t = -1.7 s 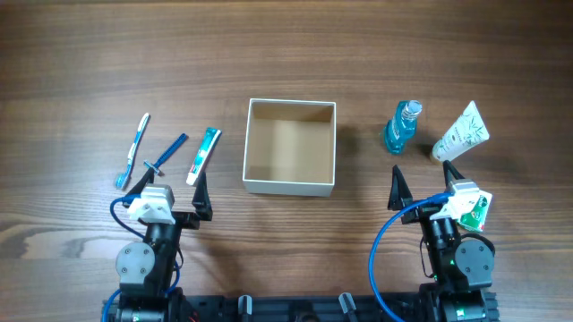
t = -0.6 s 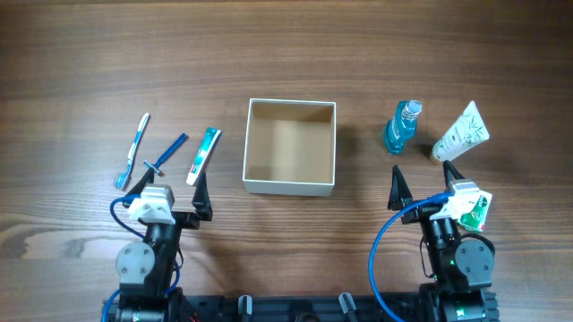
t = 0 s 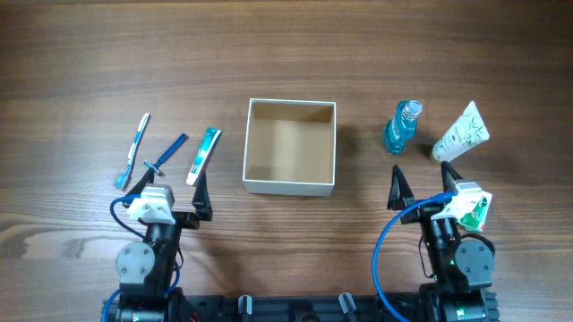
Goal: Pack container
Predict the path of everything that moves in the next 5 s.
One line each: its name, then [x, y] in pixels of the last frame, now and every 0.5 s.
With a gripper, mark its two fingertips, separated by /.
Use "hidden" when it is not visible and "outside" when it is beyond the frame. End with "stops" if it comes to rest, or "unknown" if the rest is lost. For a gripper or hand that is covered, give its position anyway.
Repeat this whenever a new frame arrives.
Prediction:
blue mouthwash bottle: [401, 127] [401, 127] [401, 127] [401, 127] [388, 118] [345, 91] [291, 107] [271, 122] stops
robot's left gripper: [154, 169]/[202, 173] [141, 165]/[190, 161] [148, 156]/[196, 147] [114, 158]/[159, 138] stops
robot's right gripper: [397, 166]/[441, 163] [397, 138]/[445, 133] [394, 102]/[441, 106] [392, 119]/[421, 123] [399, 118]/[414, 121] [363, 86]/[382, 86] [278, 113]/[296, 112] [271, 113]/[287, 115] [270, 109]/[317, 112] [475, 98]/[533, 114] [466, 128]/[475, 130]

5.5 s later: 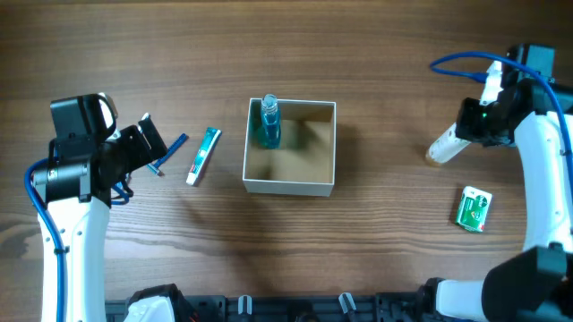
white lotion tube: [458, 136] [390, 114] [317, 106] stops
green soap pack: [473, 209] hidden hidden hidden [473, 209] [473, 209] [473, 209] [473, 209] [471, 209] [467, 207] [407, 170]
robot's right gripper: [464, 130]/[466, 130] [359, 98]/[361, 98] [322, 95]/[324, 95] [318, 90]/[333, 91] [320, 89]/[343, 89] [460, 112]/[509, 147] [466, 172]/[501, 211] [462, 186]/[496, 218] [450, 196]/[483, 223] [456, 200]/[473, 214] [475, 152]/[494, 165]

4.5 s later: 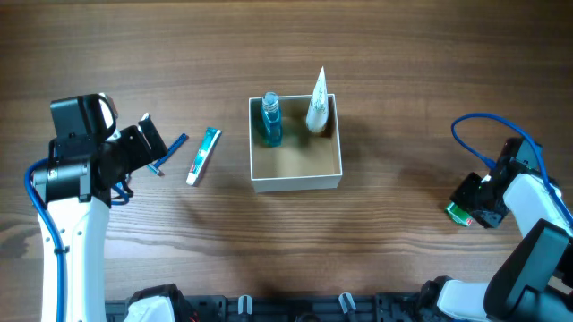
green soap pack: [466, 207] [403, 167] [337, 143] [299, 155] stops
robot's left gripper: [112, 157]/[157, 137] [112, 157]/[157, 137] [112, 157]/[157, 137] [112, 157]/[157, 137] [113, 157]/[158, 137] [176, 145]/[220, 146] [187, 166]/[226, 169] [196, 165]/[217, 167] [200, 167]/[215, 168] [207, 168]/[208, 168] [256, 128]/[257, 129]
robot's right gripper: [456, 200]/[473, 214] [470, 137]/[491, 148] [318, 155]/[329, 132] [296, 157]/[304, 134] [321, 136]/[367, 110] [405, 117]/[450, 135] [401, 120]/[444, 137] stops

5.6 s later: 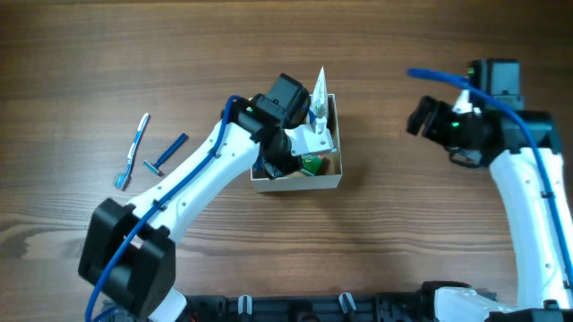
blue razor: [167, 155] hidden hidden [167, 155] [167, 155] [171, 156] [194, 158] [228, 160] [261, 161] [276, 164] [290, 166]
robot's left gripper: [291, 159]/[292, 160] [289, 146]/[296, 168] [156, 90]/[206, 108] [153, 138]/[193, 140] [159, 148]/[196, 149] [172, 154]/[182, 154] [177, 155]/[177, 155] [191, 130]/[192, 130] [284, 147]/[284, 147] [285, 127]/[299, 166] [140, 91]/[189, 106]
robot's right gripper: [414, 120]/[456, 142] [465, 127]/[501, 161] [465, 128]/[501, 160] stops

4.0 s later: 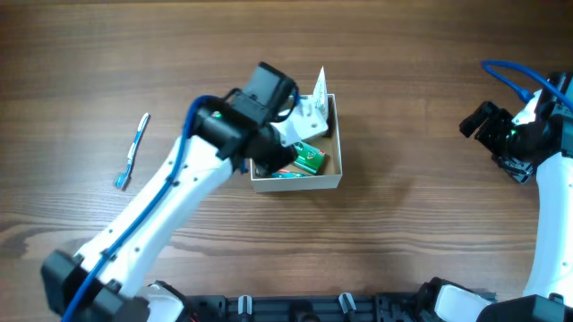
blue razor: [261, 161] [276, 164] [290, 166] [304, 169] stops
blue and white toothbrush: [133, 152] [133, 152] [133, 152] [133, 152] [133, 152] [140, 154] [138, 154] [196, 151] [254, 148] [294, 152] [303, 164]
robot's left gripper: [284, 147]/[284, 147] [285, 127]/[299, 166] [140, 91]/[189, 106] [120, 141]/[160, 137] [126, 147]/[164, 143] [137, 151]/[159, 148] [136, 156]/[142, 155] [146, 137]/[146, 137] [252, 124]/[252, 124] [288, 145]/[289, 151] [276, 123]/[288, 148]
robot's right gripper: [463, 125]/[499, 158] [463, 125]/[499, 157] [463, 125]/[500, 156] [463, 125]/[500, 155] [463, 124]/[500, 155] [463, 124]/[500, 155] [463, 124]/[500, 155] [463, 124]/[500, 155] [463, 124]/[500, 155] [463, 124]/[500, 155] [445, 121]/[484, 145]

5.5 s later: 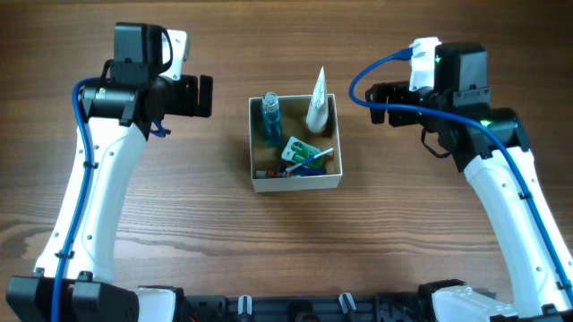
robot's left gripper: [161, 87]/[209, 94] [139, 147]/[195, 155] [141, 191]/[195, 197] [143, 198]/[197, 204] [143, 199]/[197, 205] [143, 199]/[197, 205] [145, 202]/[198, 208] [161, 168]/[209, 175] stops
robot's right gripper: [369, 96]/[415, 91] [403, 150]/[456, 145] [403, 177]/[454, 173] [411, 195]/[463, 190] [392, 168]/[438, 162] stops

